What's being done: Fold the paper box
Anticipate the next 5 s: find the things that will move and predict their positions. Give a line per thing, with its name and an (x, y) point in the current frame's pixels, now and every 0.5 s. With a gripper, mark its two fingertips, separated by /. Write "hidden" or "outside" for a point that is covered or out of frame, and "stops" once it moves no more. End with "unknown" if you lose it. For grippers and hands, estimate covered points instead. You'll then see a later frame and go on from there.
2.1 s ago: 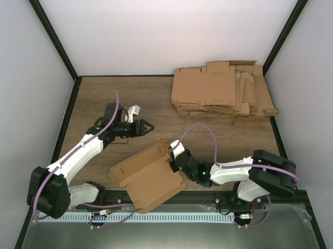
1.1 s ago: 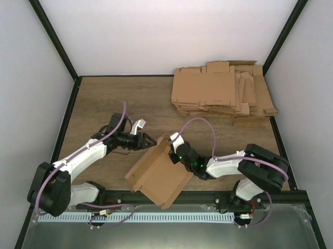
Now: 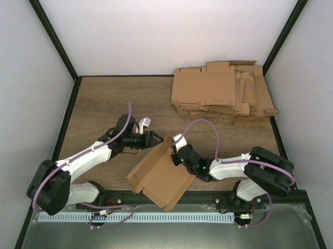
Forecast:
brown cardboard box blank: (162, 174) (162, 174) (163, 174) (164, 175) (165, 175) (165, 176) (166, 176) (167, 176) (168, 177) (169, 181) (168, 183)
robot's left gripper: (157, 142)/(164, 140) (160, 143)/(166, 141) (161, 143)/(167, 141) (162, 143)/(168, 142) (163, 144)/(169, 143) (163, 144)/(169, 144) (165, 144)/(170, 145) (165, 144)/(171, 145) (166, 145)/(172, 146) (169, 148)/(175, 150) (170, 148)/(176, 151)
robot's right gripper: (172, 145)/(172, 145) (172, 145)/(172, 145) (172, 145)/(172, 145) (172, 145)/(172, 145) (172, 146)/(173, 145) (172, 148)/(175, 146) (173, 146)/(181, 141) (186, 129)/(191, 128) (177, 134)/(179, 134) (175, 144)/(177, 144) (177, 147)/(179, 147)

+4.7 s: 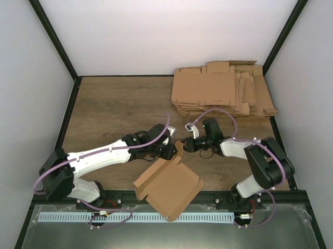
brown cardboard box blank: (169, 183) (167, 183) (166, 183) (166, 184) (167, 184) (168, 184) (168, 184) (168, 184) (168, 183) (169, 178) (170, 172)
robot's left gripper: (171, 149)/(177, 151) (170, 148)/(175, 151) (168, 148)/(174, 151) (168, 149)/(174, 152) (168, 150)/(174, 153) (168, 150)/(174, 153) (168, 150)/(174, 153) (168, 150)/(174, 153) (168, 150)/(174, 153) (169, 148)/(175, 150) (167, 136)/(173, 139)
robot's right gripper: (177, 146)/(178, 146) (178, 149)/(181, 148) (185, 152)/(188, 152) (180, 162)/(183, 161) (180, 168)/(184, 168) (178, 164)/(182, 164) (178, 162)/(180, 162) (176, 161)/(181, 161) (177, 160)/(177, 160) (178, 158)/(178, 158) (176, 149)/(176, 149)

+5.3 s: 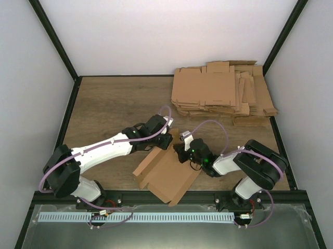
brown cardboard box blank: (168, 168) (168, 168) (169, 170) (170, 170) (171, 171) (171, 171) (171, 172) (171, 174) (170, 176) (168, 178) (166, 178)
robot's left gripper: (166, 136)/(172, 139) (167, 137)/(173, 140) (169, 139)/(175, 142) (172, 140)/(178, 144) (173, 141)/(178, 144) (173, 140)/(178, 144) (172, 141)/(177, 144) (172, 143)/(177, 147) (172, 144)/(177, 148) (171, 145)/(178, 150) (164, 148)/(174, 154)
robot's right gripper: (174, 147)/(175, 146) (171, 148)/(172, 147) (171, 148)/(173, 148) (173, 149)/(177, 147) (184, 139)/(191, 137) (182, 140)/(188, 137) (177, 140)/(179, 139) (178, 143)/(179, 143) (178, 144)/(179, 144) stops

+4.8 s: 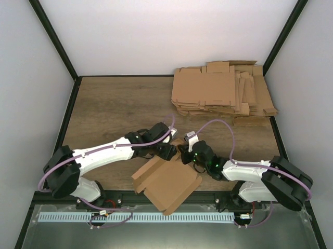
robot's left gripper: (166, 147)/(176, 153) (162, 153)/(170, 157) (163, 153)/(170, 157) (163, 153)/(171, 157) stops
robot's right gripper: (178, 147)/(179, 147) (178, 148)/(180, 147) (177, 149)/(184, 146) (182, 142)/(190, 139) (178, 145)/(183, 141) (176, 144)/(178, 142) (177, 143)/(178, 143) (178, 143)/(178, 143) (178, 143)/(178, 143) (178, 143)/(180, 143) (181, 150)/(185, 149)

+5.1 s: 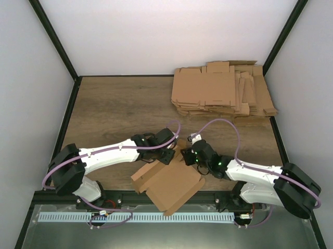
robot's right gripper: (181, 151)/(186, 150) (182, 155)/(188, 153) (181, 154)/(188, 151) (183, 147)/(190, 143) (182, 149)/(183, 148) (184, 151)/(184, 151) (184, 151)/(184, 151) (183, 152)/(183, 152) (182, 153)/(182, 153) (181, 154)/(181, 154) (175, 154)/(177, 153)

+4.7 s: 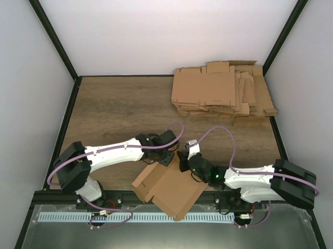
robot's left gripper: (164, 155)/(171, 159) (163, 155)/(171, 159) (163, 155)/(170, 160) (167, 155)/(174, 161) (170, 153)/(176, 160) stops
robot's right gripper: (177, 153)/(178, 153) (175, 156)/(177, 155) (172, 159)/(177, 157) (175, 162)/(182, 159) (174, 167)/(180, 163) (179, 163)/(183, 161) (178, 164)/(181, 161) (178, 165)/(183, 162) (187, 153)/(193, 152) (195, 143)/(201, 142) (184, 142)/(186, 143)

